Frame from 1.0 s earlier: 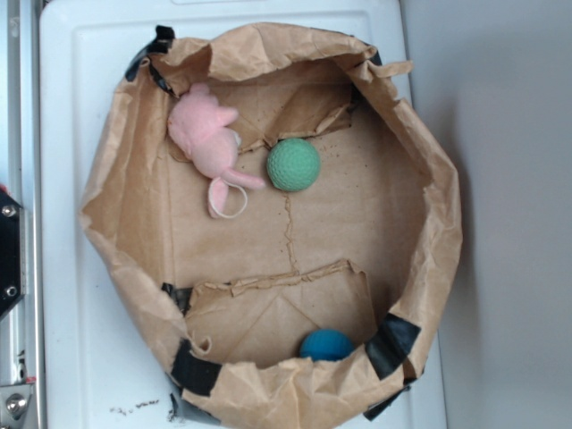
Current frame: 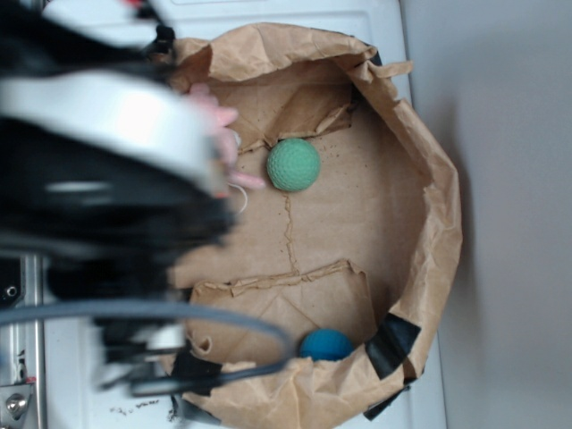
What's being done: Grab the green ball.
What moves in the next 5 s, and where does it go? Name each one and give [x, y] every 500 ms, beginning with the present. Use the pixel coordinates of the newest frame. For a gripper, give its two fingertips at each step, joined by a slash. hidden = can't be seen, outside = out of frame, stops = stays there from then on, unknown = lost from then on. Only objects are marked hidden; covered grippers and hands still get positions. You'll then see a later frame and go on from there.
black robot gripper: [147, 326]/[147, 201] [274, 293]/[274, 175] [331, 241]/[331, 143] [329, 243]/[329, 152] [327, 245]/[327, 162] [322, 240]/[322, 162] [290, 241]/[290, 161] [268, 245]/[268, 145] [268, 219]/[268, 112] [282, 214]/[283, 119] [290, 211]/[292, 125]

